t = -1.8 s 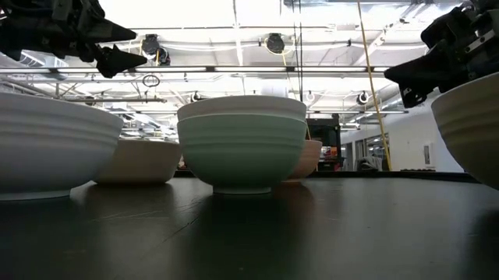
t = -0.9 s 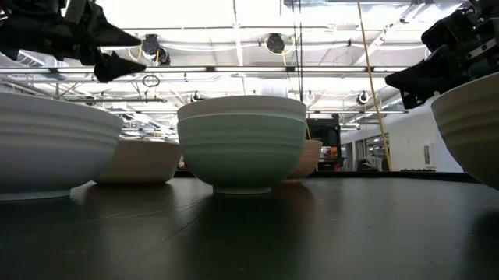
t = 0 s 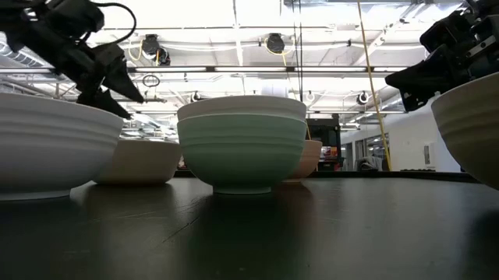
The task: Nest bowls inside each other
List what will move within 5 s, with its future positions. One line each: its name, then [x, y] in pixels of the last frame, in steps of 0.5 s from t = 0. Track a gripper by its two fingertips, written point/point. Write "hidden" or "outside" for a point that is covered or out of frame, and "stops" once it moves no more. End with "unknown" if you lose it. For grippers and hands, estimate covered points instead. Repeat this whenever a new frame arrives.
smooth beige bowl: [133, 162] [133, 162] [133, 162] [133, 162] [133, 162] [133, 162] [134, 161] [135, 161] [138, 146] [143, 121] [142, 107]
left gripper: [144, 102]/[131, 118] [130, 119]/[105, 131] [125, 139]/[105, 145] [125, 152]/[106, 154] [124, 152]/[108, 154] [117, 153]/[112, 154] [117, 152]/[112, 153] [116, 151]/[112, 152] [118, 136]/[114, 137] [122, 111]/[118, 113] [120, 96]/[116, 99]

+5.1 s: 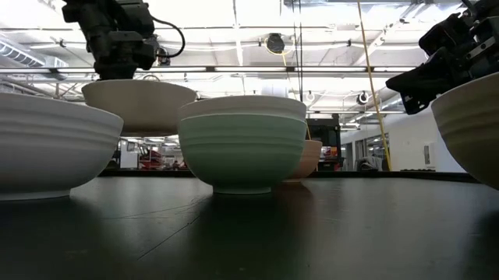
smooth beige bowl: [140, 107] [147, 78] [159, 40] [170, 31] [187, 23] [211, 27] [241, 31] [242, 33] [243, 53] [244, 73] [247, 83]
left gripper: [119, 96]/[115, 99] [126, 67]/[123, 70] [140, 28]/[136, 31] [149, 18]/[145, 21] [166, 9]/[162, 12] [191, 12]/[187, 16] [224, 16]/[220, 19] [226, 19]/[222, 22] [228, 41]/[225, 44] [231, 64]/[227, 66] [234, 74]/[230, 77]
right gripper: [385, 82]/[387, 86] [385, 81]/[386, 85] [384, 79]/[386, 83] [384, 79]/[386, 82] [384, 79]/[386, 83] [384, 82]/[386, 86] [386, 76]/[387, 80] [393, 63]/[395, 68] [393, 66]/[395, 70] [393, 68]/[395, 72] [393, 70]/[395, 74]

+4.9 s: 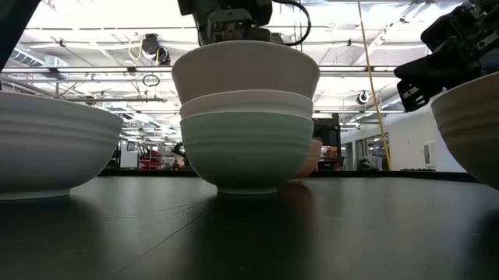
left gripper: [233, 75]/[229, 77] [235, 73]/[231, 75] [242, 73]/[225, 76] [243, 59]/[215, 57] [243, 44]/[205, 37] outside [170, 0]/[178, 0] [145, 11]/[151, 21] [121, 28]/[126, 47] [118, 47]/[123, 65] [119, 70]/[124, 85]

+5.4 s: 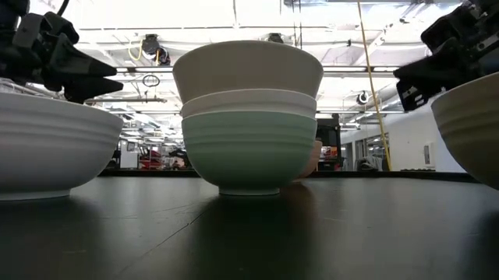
pink bowl: [290, 160] [290, 160] [290, 160] [290, 160] [290, 160] [290, 160] [290, 160] [303, 154] [300, 117] [300, 44] [335, 30]
left gripper: [118, 72]/[124, 86] [115, 70]/[123, 85] [116, 82]/[124, 95] stops
right gripper: [392, 72]/[394, 75] [366, 67]/[364, 78] [353, 92]/[358, 104] [335, 121]/[344, 128] [311, 135]/[322, 139] [310, 148]/[320, 151] [313, 154]/[319, 155] [317, 150]/[322, 151] [310, 118]/[314, 120] [311, 53]/[315, 57] [339, 42]/[343, 46]

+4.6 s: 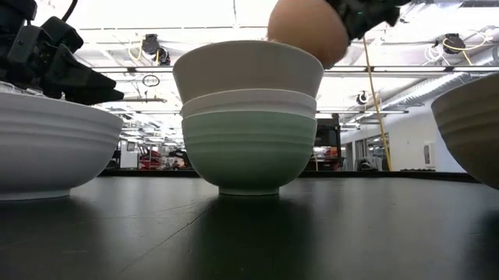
smooth beige bowl: [248, 82] [248, 82] [248, 82] [248, 82] [248, 82] [248, 82] [248, 82] [250, 83] [261, 84] [276, 85] [282, 86]
pink bowl: [308, 33] [342, 29] [370, 21] [354, 17] [338, 14] [323, 10] [287, 17] [268, 28] [271, 69] [284, 71] [289, 72]
green ribbed bowl: [249, 152] [249, 152] [249, 152] [249, 152] [249, 152] [249, 152] [249, 152] [251, 152] [261, 151] [277, 152] [283, 152]
small white ribbed bowl: [249, 131] [249, 131] [249, 131] [249, 131] [249, 131] [249, 131] [249, 131] [251, 131] [261, 130] [277, 132] [283, 132]
right gripper: [318, 43]/[322, 47] [345, 42]/[349, 46] [370, 35]/[374, 39] [355, 34]/[359, 38] [340, 33]/[344, 37] [325, 33]/[329, 37] [292, 29]/[296, 32] [269, 31]/[273, 34] [266, 68]/[271, 70] [275, 71]/[280, 73] [278, 72]/[284, 73]

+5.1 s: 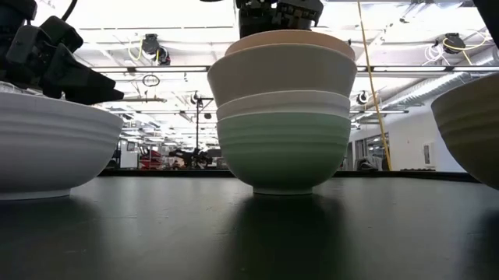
pink bowl: [289, 72] [279, 81] stops
left gripper: [115, 82]/[124, 95] [115, 84]/[124, 96] [117, 93]/[125, 103] [121, 89]/[127, 99] [123, 81]/[128, 93] [124, 79]/[128, 91] [123, 80]/[128, 93] [122, 82]/[128, 94] [120, 74]/[128, 88] [105, 46]/[123, 67] [81, 51]/[106, 79]
right gripper: [278, 72]/[285, 73] [278, 81]/[288, 82] [278, 67]/[291, 69] [306, 36]/[321, 44] [360, 29]/[370, 38] [386, 41]/[389, 47] [396, 56]/[398, 62] [406, 71]/[406, 77] [404, 60]/[407, 66] stops

